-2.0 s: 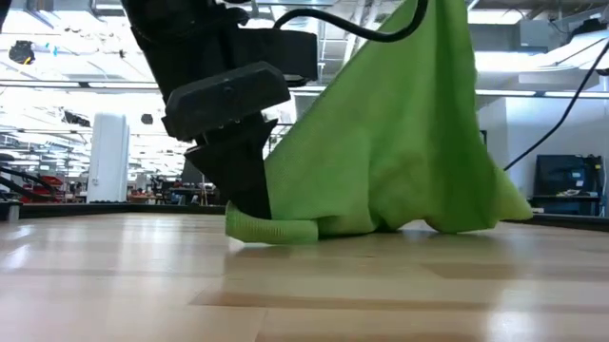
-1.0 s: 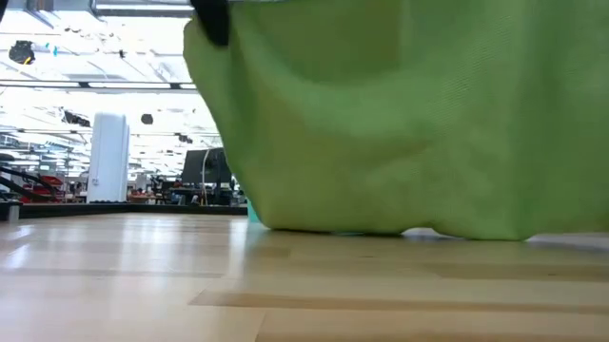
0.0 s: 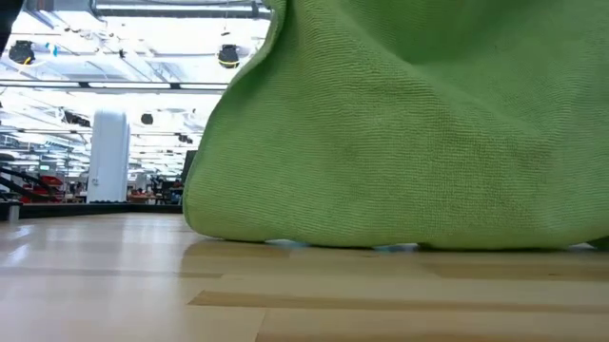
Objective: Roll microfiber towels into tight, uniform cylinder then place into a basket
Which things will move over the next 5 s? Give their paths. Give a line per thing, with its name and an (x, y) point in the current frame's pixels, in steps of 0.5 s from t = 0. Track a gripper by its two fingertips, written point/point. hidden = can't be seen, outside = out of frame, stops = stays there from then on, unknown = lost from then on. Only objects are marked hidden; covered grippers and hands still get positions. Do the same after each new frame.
green microfiber towel: (417, 103) (406, 109) (367, 103) (363, 127) (350, 148) (352, 181) (353, 202) (356, 213) (358, 224) (358, 230) (358, 232)
robot's left gripper: outside outside outside (203, 52)/(203, 52) (60, 106)/(60, 106) outside (162, 147)/(162, 147) (194, 161)/(194, 161) (192, 161)/(192, 162) (176, 159)/(176, 162) (240, 159)/(240, 159)
robot's right gripper: outside (548, 7)/(547, 9) (478, 5)/(478, 5) (539, 41)/(539, 42) outside outside (575, 181)/(574, 181) (538, 203)/(538, 203) (522, 204)/(522, 203) (514, 206)/(514, 205) (524, 212)/(522, 205)

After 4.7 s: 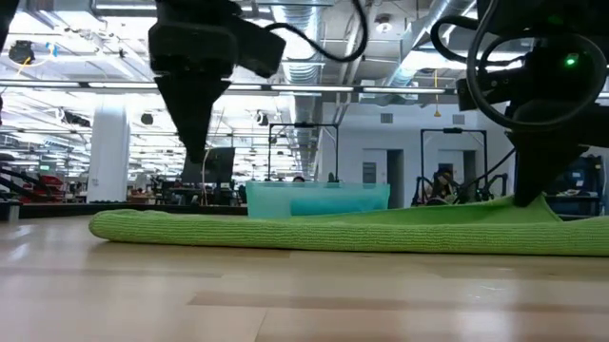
green microfiber towel: (358, 232) (358, 232) (358, 233) (358, 233) (358, 233) (343, 232) (325, 231) (330, 234) (335, 237) (313, 238) (290, 238)
robot's left gripper: (191, 161)/(191, 163) (262, 155)/(263, 154) (273, 165)/(274, 165) (327, 198)/(334, 196) (307, 219)/(316, 217) (266, 237)/(276, 237) (259, 242)/(271, 240) (301, 214)/(311, 206) (388, 148)/(398, 141) (378, 230)/(388, 227) (319, 250)/(333, 248)
robot's right gripper: (524, 210)/(523, 207) (525, 195)/(522, 187) (560, 152)/(555, 152) (537, 159)/(531, 164) (537, 185)/(530, 188) (543, 232)/(538, 232) (499, 245)/(502, 242) (467, 233)/(470, 229) (463, 120)/(465, 124) (495, 68)/(493, 78) (495, 68)/(493, 78)

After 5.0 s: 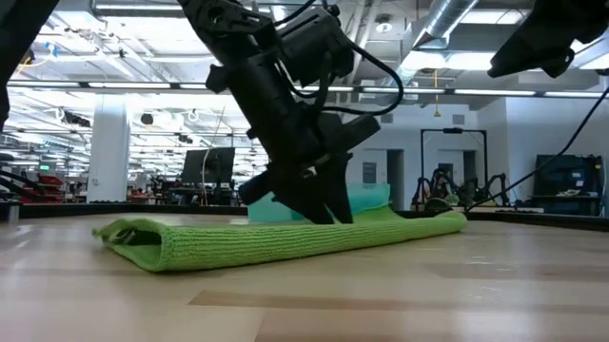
green microfiber towel: (290, 238) (268, 239) (256, 240) (286, 241) (317, 242) (330, 243) stops
robot's left gripper: (319, 250)/(333, 248) (298, 191)/(309, 187) (247, 194)/(258, 188) (236, 273)/(249, 265) (321, 256)/(338, 244) (393, 184)/(409, 165) (370, 120)/(385, 109) (352, 116)/(365, 107) (328, 126)/(339, 122) (324, 137)/(335, 136) (325, 137)/(335, 136)
robot's right gripper: (495, 68)/(493, 78) (489, 85)/(488, 92) (485, 87)/(485, 94) (485, 87)/(485, 94) (485, 87)/(485, 94) (487, 87)/(486, 94) (488, 74)/(486, 83) (498, 68)/(491, 80) (453, 86)/(442, 100) (440, 114)/(431, 126) (441, 114)/(431, 125)

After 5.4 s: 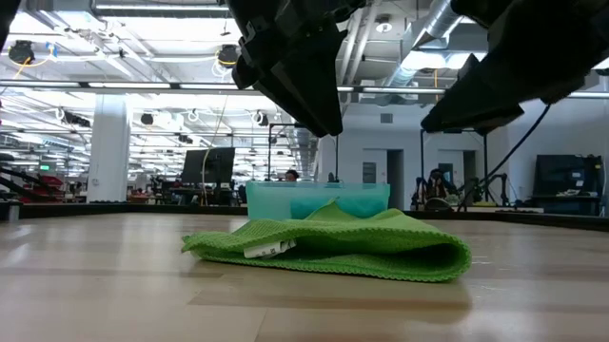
green microfiber towel: (333, 243) (337, 244) (376, 249) (471, 256) (480, 257) stops
robot's left gripper: (325, 136)/(336, 135) (322, 138)/(333, 137) (314, 141)/(324, 141) (315, 141)/(325, 140) (335, 125)/(346, 123) outside outside (424, 66)/(435, 59) (398, 143)/(411, 140) (414, 134)/(432, 129) (422, 265)/(431, 297)
robot's right gripper: (436, 120)/(426, 131) (421, 190)/(405, 194) (470, 294)/(444, 287) outside outside outside outside outside outside outside outside

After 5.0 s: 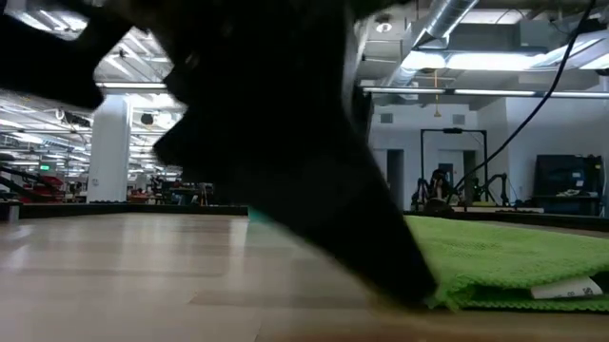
green microfiber towel: (480, 257) (482, 257) (484, 257) (484, 250) (490, 215) (495, 181) (479, 137) (461, 161) (451, 209) (448, 221) (451, 225)
robot's left gripper: (424, 250)/(434, 275) (443, 264)/(464, 295) (442, 299)/(460, 337) (433, 300)/(448, 320) (468, 301)/(469, 302) (478, 121)/(478, 121) outside (342, 31)/(342, 31) (341, 134)/(341, 134) (349, 150)/(349, 150) (351, 150)/(353, 154)
robot's right gripper: outside outside outside outside outside outside outside (544, 67)/(543, 67) (500, 180)/(499, 179) (496, 206)/(496, 205) (504, 212)/(503, 211)

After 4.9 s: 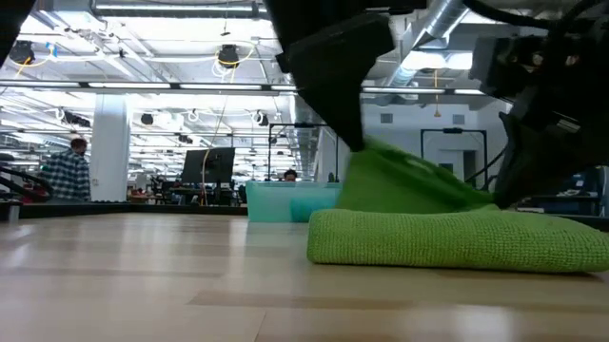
green microfiber towel: (449, 223) (456, 231) (458, 236) (458, 237) stops
robot's left gripper: (353, 148)/(354, 150) (350, 155)/(353, 162) (349, 159)/(351, 164) (343, 153)/(343, 158) (473, 160)/(487, 164) (499, 199)/(518, 204) (479, 230)/(497, 237) (516, 214)/(539, 219) (519, 201)/(543, 204) (456, 86)/(468, 77) (386, 19)/(391, 12)
robot's right gripper: (502, 210)/(501, 209) (499, 213)/(497, 211) (513, 220)/(501, 207) (587, 117)/(566, 110) (547, 140)/(533, 138) (498, 189)/(494, 187) (498, 217)/(497, 217) (494, 250)/(493, 249) (511, 196)/(509, 196) (583, 129)/(578, 131) (605, 8)/(597, 10)

